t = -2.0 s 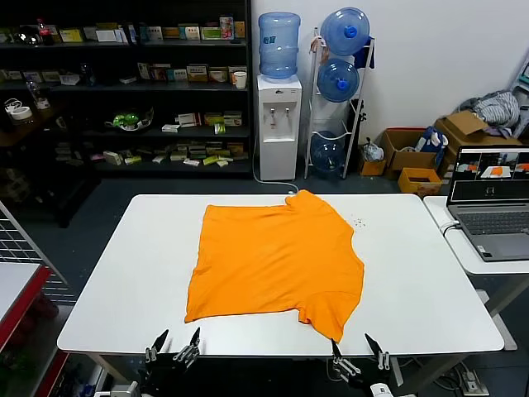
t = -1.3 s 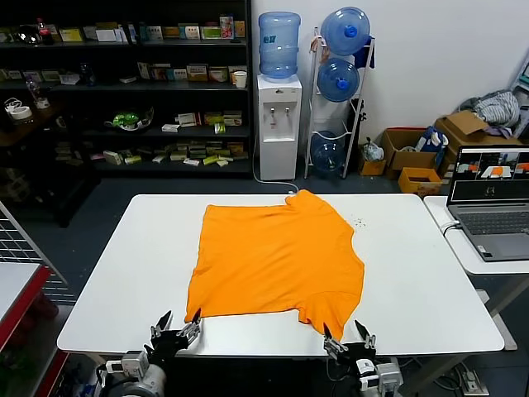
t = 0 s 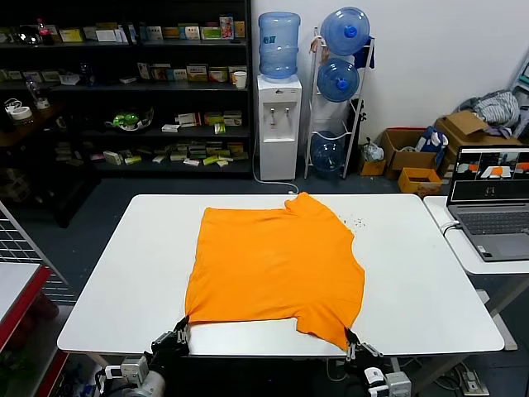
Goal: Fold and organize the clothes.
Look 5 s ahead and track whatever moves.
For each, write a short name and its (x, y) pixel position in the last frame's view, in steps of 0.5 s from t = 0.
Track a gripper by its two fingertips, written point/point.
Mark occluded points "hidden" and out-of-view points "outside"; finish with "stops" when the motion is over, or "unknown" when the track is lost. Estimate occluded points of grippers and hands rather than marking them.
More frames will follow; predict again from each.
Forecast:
orange T-shirt: (277, 267) (283, 287) (285, 273) (283, 264) (282, 258) (282, 258) (282, 258) (282, 258) (281, 258) (280, 267) (282, 284)
robot's left gripper: (186, 313)/(188, 313) (189, 332)/(191, 332) (189, 303)/(191, 303) (190, 271)/(192, 271) (186, 263)/(197, 263) (176, 286)/(204, 286) (177, 295)/(206, 293) (181, 294)/(202, 293) (191, 295)/(194, 294) (186, 294)/(188, 294) (186, 317)/(188, 317)
robot's right gripper: (349, 330)/(346, 330) (360, 353)/(357, 353) (358, 302)/(355, 302) (347, 261)/(344, 260) (350, 251)/(335, 250) (374, 274)/(344, 277) (373, 291)/(343, 296) (368, 299)/(353, 301) (363, 300)/(361, 300) (370, 303)/(367, 303) (379, 337)/(376, 338)

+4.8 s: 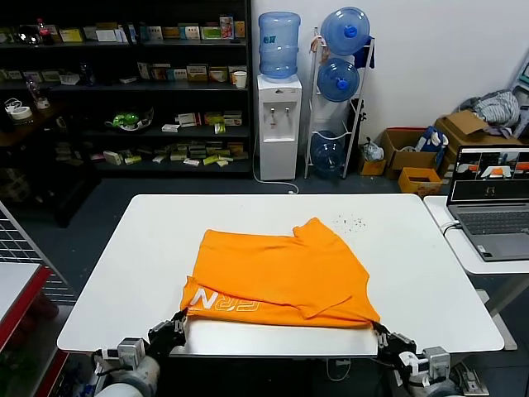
orange T-shirt: (281, 277) (284, 294) (284, 294) (284, 294) (284, 294) (284, 294) (284, 294) (284, 293) (283, 294) (283, 302) (283, 309)
robot's left gripper: (184, 303)/(186, 303) (185, 332)/(196, 332) (171, 311)/(200, 312) (177, 254)/(205, 253) (185, 246)/(210, 244) (191, 242)/(216, 241) (202, 245)/(217, 245) (209, 244)/(211, 244) (204, 240)/(206, 240) (200, 251)/(202, 251) (200, 273)/(202, 273)
robot's right gripper: (376, 324)/(373, 324) (388, 341)/(378, 342) (402, 299)/(371, 300) (374, 244)/(345, 242) (349, 235)/(323, 233) (341, 236)/(317, 235) (333, 239)/(322, 239) (327, 239)/(325, 239) (334, 236)/(332, 236) (351, 255)/(348, 255) (360, 278)/(358, 278)

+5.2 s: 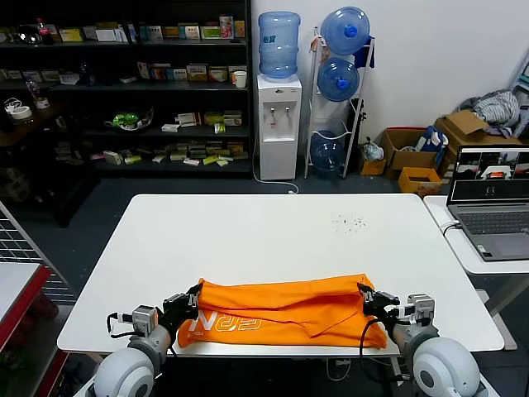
orange T-shirt: (283, 313) (283, 313) (283, 313) (283, 313) (279, 312) (231, 308) (174, 303) (200, 304) (209, 305) stops
robot's left gripper: (200, 281)/(202, 281) (193, 289)/(204, 291) (182, 302)/(210, 305) (189, 305)/(210, 307) (197, 305)/(200, 306) (150, 296)/(153, 296) (93, 280)/(96, 280) (192, 290)/(195, 290) (227, 289)/(236, 289) (188, 286)/(214, 289) (146, 296)/(174, 298)
robot's right gripper: (360, 285)/(358, 285) (371, 293)/(356, 294) (383, 297)/(352, 298) (385, 298)/(353, 300) (383, 299)/(352, 300) (375, 294)/(344, 295) (369, 292)/(338, 293) (374, 301)/(343, 301) (376, 309)/(344, 308) (372, 309)/(341, 308) (369, 307)/(338, 306)

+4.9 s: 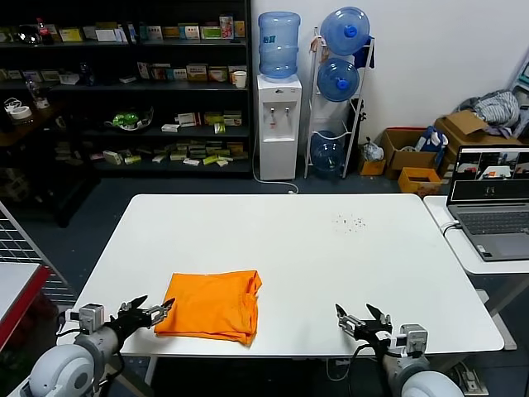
orange T-shirt: (209, 306) (209, 306) (209, 306) (210, 305) (190, 297) (139, 289) (132, 285) (219, 281) (259, 278) (274, 279) (280, 279)
robot's left gripper: (148, 295)/(176, 298) (148, 295)/(175, 297) (163, 297)/(181, 298) (174, 297)/(177, 297) (166, 276)/(169, 277) (98, 274)/(101, 274) (99, 268)/(102, 269) (244, 269)/(246, 269) (293, 268)/(295, 268) (310, 267)/(313, 267) (308, 264)/(320, 262)
robot's right gripper: (368, 307)/(337, 306) (371, 308)/(339, 307) (372, 308)/(341, 307) (372, 309)/(341, 308) (371, 304)/(341, 303) (384, 283)/(351, 284) (397, 277)/(363, 277) (418, 291)/(382, 288) (419, 296)/(382, 292) (416, 297)/(380, 293) (413, 292)/(378, 289)

